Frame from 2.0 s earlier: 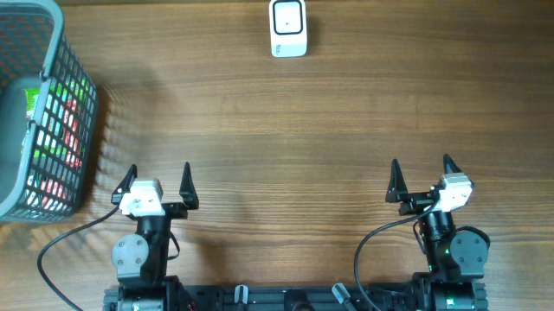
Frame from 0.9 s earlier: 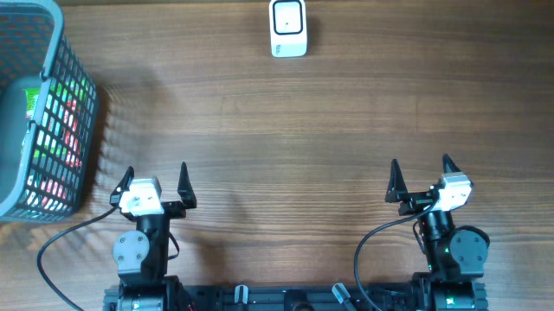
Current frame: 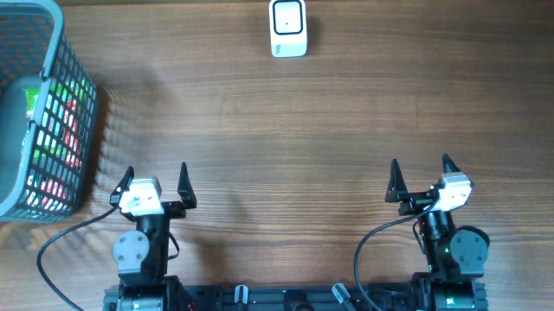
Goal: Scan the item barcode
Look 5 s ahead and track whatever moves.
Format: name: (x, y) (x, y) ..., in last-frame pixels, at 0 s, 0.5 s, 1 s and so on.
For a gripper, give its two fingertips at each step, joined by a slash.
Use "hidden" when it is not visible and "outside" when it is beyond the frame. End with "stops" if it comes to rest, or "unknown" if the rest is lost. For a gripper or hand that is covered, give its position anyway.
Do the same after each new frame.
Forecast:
green snack bag: (54, 124) (54, 124) (54, 124) (54, 124) (54, 124) (54, 124) (55, 123) (58, 121) (85, 115) (149, 106) (226, 125)
light teal packet: (52, 126) (52, 126) (52, 126) (52, 126) (52, 126) (52, 126) (52, 124) (53, 118) (75, 99) (129, 60) (262, 82)
red stick sachet: (71, 136) (71, 136) (71, 136) (71, 136) (71, 136) (71, 136) (70, 138) (69, 143) (68, 146) stops
left gripper: (131, 166)/(183, 162) (138, 164)/(191, 162) outside outside outside outside (35, 102)/(43, 119) (41, 103)/(48, 117) (72, 94)/(75, 108) (138, 71)/(136, 90) (263, 86)/(260, 98)

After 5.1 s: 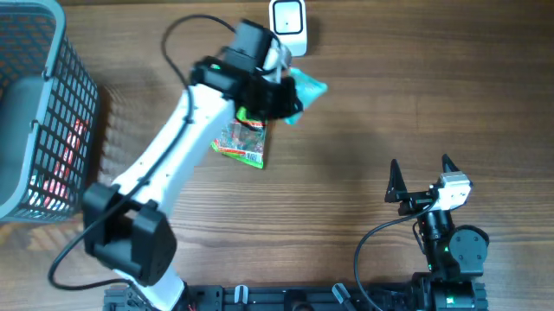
light teal packet: (299, 94) (289, 135) (298, 128) (291, 146) (284, 164) (277, 171) (272, 172) (270, 176) (270, 180) (280, 183) (290, 186)
left gripper: (295, 93)/(293, 104) (289, 134)/(287, 145) (296, 130)/(293, 143) (290, 148)/(286, 159) (285, 166)/(279, 175) (277, 168)/(270, 175) (270, 164)/(260, 172) (264, 168)/(252, 177) (263, 170)/(248, 180) (280, 167)/(263, 172) (296, 163)/(278, 165)

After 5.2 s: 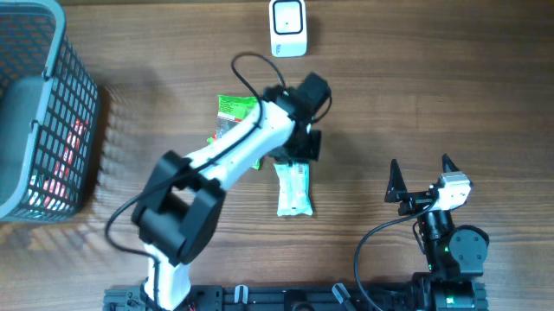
green snack bag: (243, 132) (243, 132) (243, 132) (245, 152) (248, 176) (254, 167) stops
light teal packet: (293, 187) (302, 184) stops
left gripper: (303, 162)/(284, 162) (294, 181)/(276, 188) (252, 135)/(235, 140) (242, 142)/(225, 145) (242, 167)/(225, 168) (260, 177)/(244, 183) (251, 177)/(237, 186) (208, 73)/(208, 89) (146, 97)/(145, 115) (84, 120)/(82, 142) (57, 135)/(56, 151)

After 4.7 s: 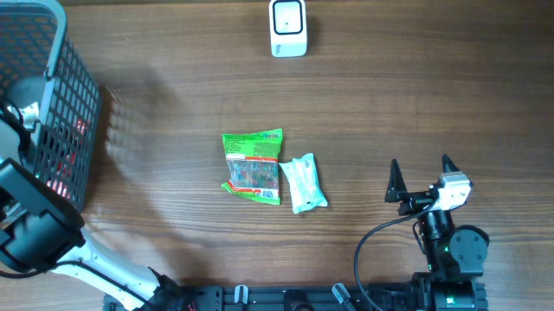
red stick sachet: (71, 149) (59, 149) (20, 136) (171, 105) (287, 142) (283, 127) (295, 124) (308, 128) (320, 134) (356, 153) (331, 168)
left gripper: (59, 130)/(56, 152) (56, 138)/(55, 150) (19, 128)/(17, 136) (171, 104)/(171, 112) (288, 144)/(287, 149) (285, 132)/(284, 136) (296, 130)/(295, 134) (309, 132)/(308, 137) (306, 126)/(305, 131) (274, 117)/(274, 121) (261, 123)/(260, 128)
right gripper: (395, 159)/(446, 154) (395, 159)/(446, 154) (395, 159)/(446, 154) (395, 159)/(446, 154) (395, 159)/(446, 154) (383, 158)/(424, 151) (338, 150)/(350, 134) (307, 136)/(313, 126) (322, 136)/(323, 130) (355, 156)/(355, 147) (331, 166)/(330, 157)

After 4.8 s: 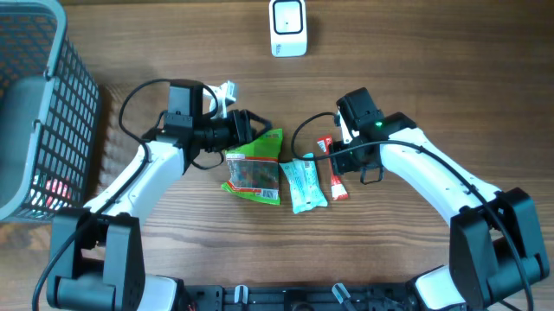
red stick sachet: (332, 168) (330, 168) (329, 168) (329, 168) (346, 171) (350, 172) (349, 172) (346, 171) (345, 172) (338, 173) (329, 172)
left gripper: (272, 123)/(271, 127) (245, 123)/(244, 130) (239, 124)/(237, 130) (238, 125)/(236, 132) (237, 125)/(235, 132) (236, 125)/(234, 132) (235, 124)/(234, 131) (235, 124)/(234, 131) (234, 124)/(233, 131) (227, 128)/(226, 135) (190, 115)/(190, 125)
right gripper: (332, 165)/(331, 156) (329, 168)/(329, 159) (323, 160)/(322, 151) (322, 150)/(322, 145) (324, 163)/(324, 159) (339, 165)/(339, 160) (347, 168)/(348, 163) (343, 161)/(344, 157) (346, 167)/(347, 163) (353, 175)/(354, 170) (350, 143)/(351, 137)

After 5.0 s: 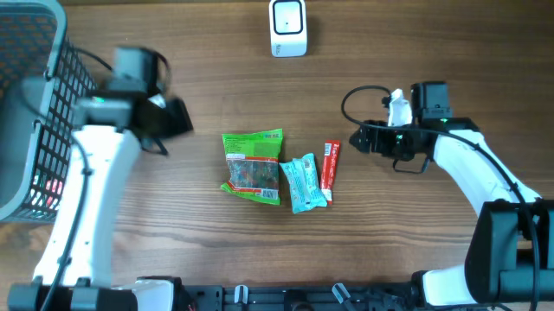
small dark green and white box: (40, 192) (40, 192) hidden hidden hidden hidden hidden (183, 75) (291, 94) (330, 114) (341, 112)
left gripper: (190, 115)/(190, 125) outside (36, 177)/(28, 194) (39, 179)/(30, 195) (35, 181)/(28, 194) (33, 183)/(28, 194) (91, 105)/(86, 117) (181, 62)/(176, 73) (288, 84)/(285, 92) (329, 105)/(326, 112) (315, 79)/(311, 90)
right gripper: (350, 143)/(351, 137) (350, 127)/(351, 122) (350, 126)/(351, 121) (350, 126)/(351, 121) (350, 126)/(351, 121) (350, 126)/(351, 121) (350, 123)/(351, 118) (350, 124)/(351, 117) (335, 135)/(345, 116) (314, 140)/(337, 111) (329, 130)/(347, 115)

